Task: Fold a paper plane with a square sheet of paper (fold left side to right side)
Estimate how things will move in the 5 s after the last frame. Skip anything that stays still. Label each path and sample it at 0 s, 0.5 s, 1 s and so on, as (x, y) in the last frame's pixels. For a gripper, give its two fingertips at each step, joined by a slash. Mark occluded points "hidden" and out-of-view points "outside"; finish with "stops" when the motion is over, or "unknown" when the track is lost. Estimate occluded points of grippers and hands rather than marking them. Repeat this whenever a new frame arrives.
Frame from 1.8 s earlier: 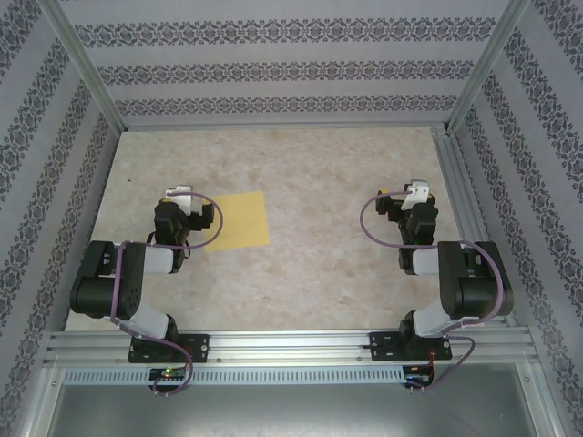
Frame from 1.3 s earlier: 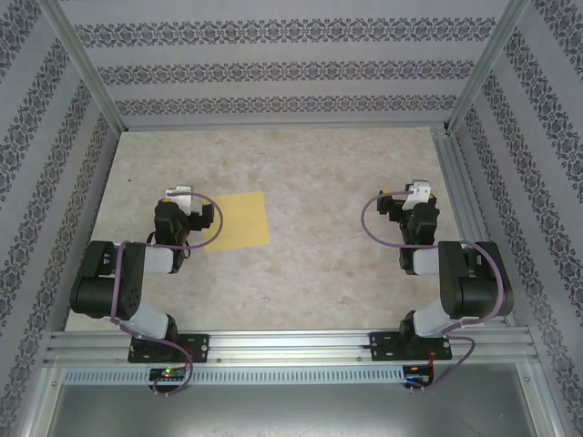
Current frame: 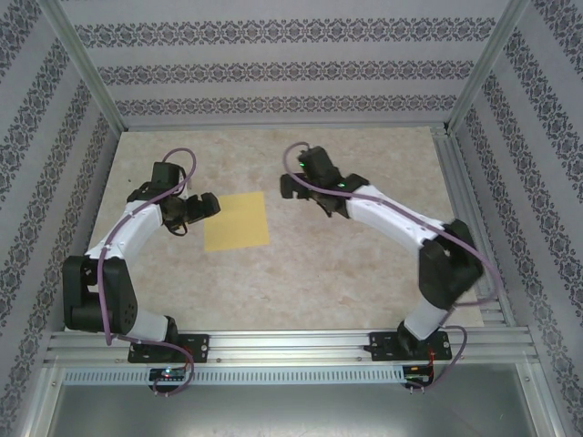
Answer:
yellow square paper sheet: (236, 221) (236, 221) (237, 221) (235, 220) (233, 220) (231, 220) (234, 210) (237, 184) (260, 164) (275, 157) (284, 157)
robot's left gripper: (189, 222)/(214, 210) (199, 237)/(218, 227) (207, 245)/(224, 235) (210, 243)/(225, 233) (213, 242)/(223, 235) (216, 237)/(220, 234) (223, 225)/(226, 222) (234, 200)/(237, 197) (254, 181)/(257, 178) (263, 175)/(265, 172) (261, 174)/(263, 171)
robot's right gripper: (288, 185)/(319, 184) (244, 193)/(272, 190) (236, 205)/(265, 200) (235, 212)/(263, 207) (230, 212)/(257, 209) (239, 211)/(267, 208) (274, 201)/(297, 209) (286, 195)/(295, 210) (283, 183)/(281, 201) (282, 176)/(276, 190) (310, 169)/(304, 177)

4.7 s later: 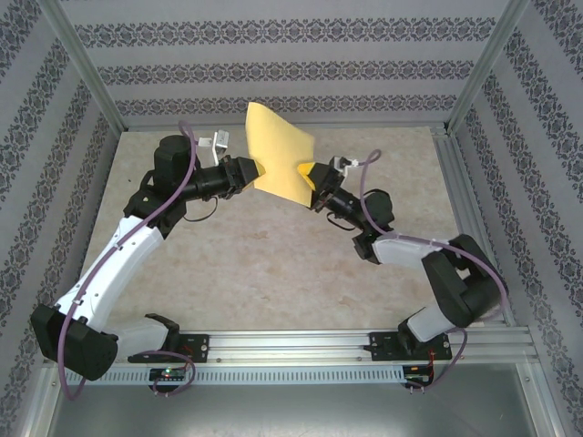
yellow square paper sheet: (281, 155) (286, 158) (317, 170) (312, 169) (306, 168) (307, 163) (307, 158) (305, 166) (300, 195) (293, 237) (293, 244)
robot's left gripper: (262, 174)/(264, 172) (261, 177)/(264, 174) (230, 186)/(252, 175) (231, 172)/(244, 173) (263, 163)/(263, 171) (280, 163)/(274, 177) (279, 166)/(277, 174) (280, 173)/(280, 173) (280, 199)/(281, 199) (272, 240)/(273, 240) (271, 243)/(277, 242)
robot's right gripper: (297, 169)/(290, 181) (307, 173)/(305, 177) (324, 178)/(324, 178) (335, 184)/(335, 184) (325, 189)/(325, 189) (329, 186)/(329, 186) (342, 178)/(342, 178) (343, 175)/(343, 175) (339, 204)/(358, 204) (341, 218)/(360, 226) (303, 227)/(319, 237)

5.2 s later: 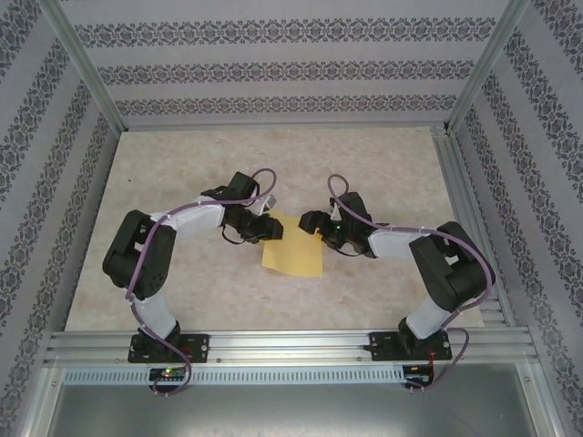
yellow square paper sheet: (294, 244) (298, 244) (303, 245) (307, 245) (309, 243) (309, 242) (310, 242) (311, 242) (311, 241) (313, 243) (315, 247)
robot's left gripper: (274, 242)/(282, 240) (283, 234)/(292, 231) (293, 233)/(302, 231) (296, 239)/(305, 236) (301, 237)/(310, 235) (302, 236)/(311, 234) (303, 237)/(312, 235) (299, 231)/(311, 229) (272, 226)/(290, 222) (281, 245)/(298, 240) (295, 239)/(310, 234)
robot's right gripper: (299, 226)/(314, 236) (298, 225)/(312, 236) (298, 225)/(312, 235) (310, 218)/(323, 229) (309, 208)/(315, 217) (301, 210)/(305, 219) (300, 218)/(301, 219) (303, 220)/(303, 220) (308, 218)/(308, 218) (311, 225)/(311, 225) (314, 229)/(314, 229)

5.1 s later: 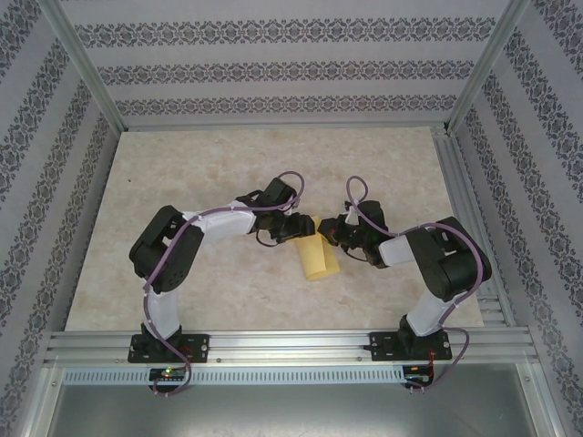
robot's left gripper: (297, 239)/(312, 234) (290, 238)/(309, 234) (297, 245)/(314, 239) (298, 248)/(315, 243) (298, 248)/(313, 243) (298, 247)/(314, 242) (298, 247)/(313, 243) (298, 247)/(311, 244) (299, 245)/(308, 243) (291, 239)/(300, 239) (291, 241)/(303, 240)
robot's right gripper: (315, 229)/(315, 229) (317, 227)/(317, 227) (317, 227)/(317, 227) (318, 226)/(321, 229) (328, 218)/(336, 226) (337, 222)/(350, 231) (338, 235)/(349, 242) (326, 252)/(338, 258) (329, 250)/(342, 256) stops

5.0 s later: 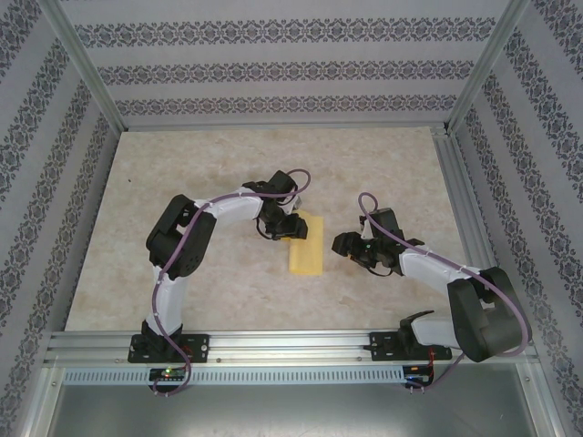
robot's right gripper: (333, 248)/(346, 255) (333, 248)/(346, 255) (333, 244)/(345, 251) (335, 242)/(347, 249) (336, 242)/(347, 249) (336, 242)/(347, 249) (336, 242)/(347, 249) (336, 244)/(347, 250) (326, 252)/(328, 253) (315, 258)/(315, 259) (313, 260)/(314, 260)

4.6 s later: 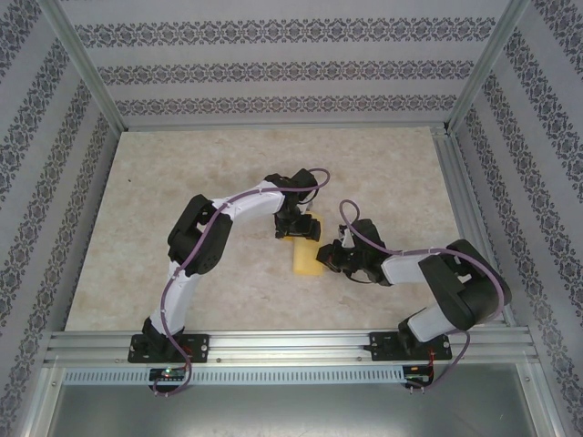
robot's right gripper: (314, 258)/(315, 259) (313, 260)/(314, 260) (313, 260)/(314, 260) (313, 260)/(314, 260) (313, 260)/(314, 260) (311, 254)/(314, 257) (341, 234)/(347, 239) (348, 243)/(354, 248) (347, 243)/(354, 248) (342, 245)/(348, 249) (336, 247)/(341, 251)

